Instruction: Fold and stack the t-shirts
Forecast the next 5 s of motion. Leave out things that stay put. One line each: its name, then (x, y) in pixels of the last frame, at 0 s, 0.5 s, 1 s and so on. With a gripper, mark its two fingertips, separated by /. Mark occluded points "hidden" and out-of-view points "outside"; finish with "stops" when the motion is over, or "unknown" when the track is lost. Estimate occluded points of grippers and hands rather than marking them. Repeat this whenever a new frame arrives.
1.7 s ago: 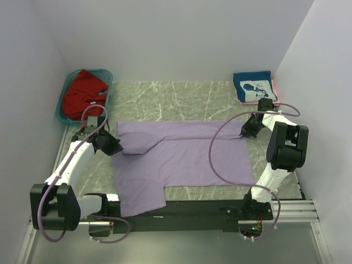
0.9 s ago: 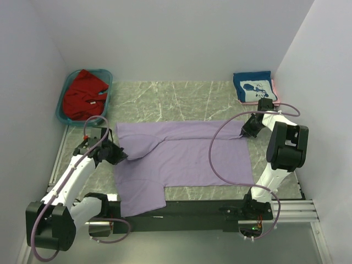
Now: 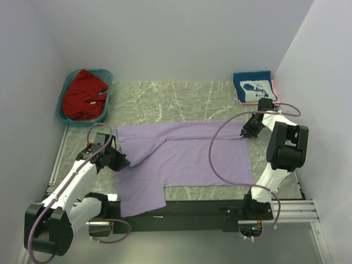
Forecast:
purple t-shirt: (177, 160) (177, 160) (177, 160) (177, 159) (177, 157) (178, 153) stops
robot's left gripper: (130, 163)/(130, 163) (118, 162)/(125, 152) (110, 136)/(116, 130) (117, 128)/(119, 127) (117, 120)/(119, 118) (110, 113)/(124, 106) (138, 139)/(154, 139) (138, 145)/(153, 151) (138, 144)/(151, 149) (137, 141)/(150, 146) (137, 144)/(150, 149)
robot's right gripper: (241, 135)/(243, 136) (246, 123)/(254, 130) (230, 119)/(237, 124) (231, 118)/(236, 123) (234, 112)/(239, 117) (236, 103)/(243, 110) (207, 129)/(218, 133) (207, 141)/(219, 145) (206, 141)/(218, 144) (204, 143)/(216, 146) (204, 143)/(215, 146)

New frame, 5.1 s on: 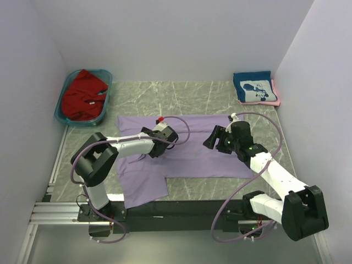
robot's left gripper: (137, 145)/(149, 150) (132, 143)/(144, 147) (124, 130)/(137, 134) (123, 128)/(137, 129) (133, 151)/(144, 142) (136, 146)/(144, 137) (138, 145)/(146, 137) (143, 140)/(148, 134) (145, 133)/(145, 133) (146, 138)/(147, 138) (141, 142)/(148, 137)

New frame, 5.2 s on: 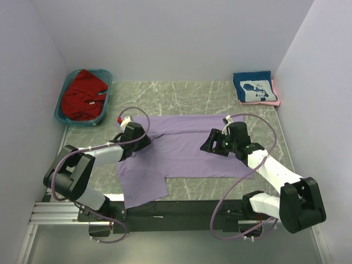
robot's left gripper: (142, 143)/(150, 139) (148, 138)/(153, 136) (154, 141)/(154, 141) (159, 144)/(161, 143) (140, 147)/(146, 139) (124, 159)/(129, 151) (128, 160)/(133, 153) (124, 165)/(130, 157) (123, 158)/(129, 150) (130, 161)/(135, 156) (132, 160)/(135, 156)
robot's right gripper: (201, 148)/(211, 151) (200, 148)/(210, 150) (200, 148)/(210, 151) (200, 148)/(210, 151) (192, 150)/(201, 152) (170, 143)/(176, 145) (161, 144)/(167, 146) (157, 143)/(163, 145) (157, 143)/(163, 145) (157, 144)/(162, 146) (157, 145)/(160, 146)

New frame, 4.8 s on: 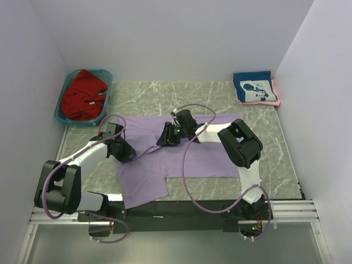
purple t-shirt: (178, 152) (178, 152) (178, 152) (178, 153) (178, 153) (178, 153) (177, 150) (177, 147) (177, 147) (177, 147) (177, 143)
robot's left gripper: (131, 160)/(136, 155) (133, 157)/(133, 157) (130, 157)/(130, 157) (130, 161)/(130, 161) (124, 166)/(131, 160) (124, 133)/(129, 129) (122, 128)/(127, 125) (121, 125)/(127, 119) (122, 111)/(125, 108) (120, 118)/(123, 116) (121, 115)/(125, 111)
robot's right gripper: (157, 144)/(161, 146) (158, 145)/(158, 145) (160, 145)/(160, 145) (161, 149)/(165, 149) (183, 131)/(191, 132) (225, 121)/(231, 124) (231, 119)/(237, 123) (230, 113)/(235, 117) (227, 107)/(230, 109) (230, 112)/(232, 114) (232, 107)/(234, 110)

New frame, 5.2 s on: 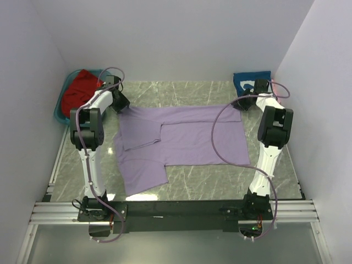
purple t-shirt: (177, 141) (177, 141) (177, 141) (177, 141) (177, 141) (177, 141) (177, 141) (177, 142) (175, 143) (174, 137) (173, 132)
robot's left gripper: (121, 112)/(127, 107) (115, 104)/(125, 94) (111, 149)/(123, 140) (115, 161)/(122, 156) (116, 164)/(121, 161) (119, 162)/(119, 162) (119, 162)/(119, 162) (119, 162)/(119, 162) (115, 161)/(115, 161) (113, 149)/(113, 149) (115, 138)/(115, 138)
robot's right gripper: (232, 104)/(234, 107) (235, 97)/(241, 102) (218, 133)/(228, 137) (226, 153)/(236, 156) (235, 152)/(244, 157) (244, 157)/(252, 163) (243, 162)/(250, 168) (247, 164)/(247, 164) (250, 160)/(250, 160) (250, 141)/(250, 141) (246, 130)/(246, 130)

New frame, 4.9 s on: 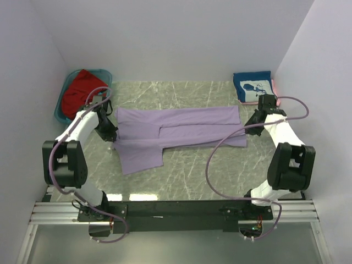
purple t-shirt: (173, 133) (174, 131) (174, 130) (174, 130) (174, 129) (174, 128) (174, 128) (174, 128) (175, 127) (175, 127) (177, 125)
robot's left gripper: (115, 141)/(115, 141) (116, 137)/(116, 137) (116, 134)/(116, 134) (116, 133)/(116, 133) (115, 129)/(115, 129) (113, 130)/(117, 128) (105, 129)/(120, 119) (120, 159)/(129, 153) (127, 160)/(130, 158) (131, 139)/(131, 139) (137, 107)/(137, 107)
robot's right gripper: (247, 133)/(247, 133) (244, 128)/(244, 128) (242, 128)/(242, 128) (242, 127)/(242, 127) (241, 128)/(241, 128) (240, 126)/(243, 129) (218, 115)/(228, 119) (189, 145)/(198, 146) (191, 148)/(200, 149) (192, 149)/(201, 150) (194, 149)/(204, 150)

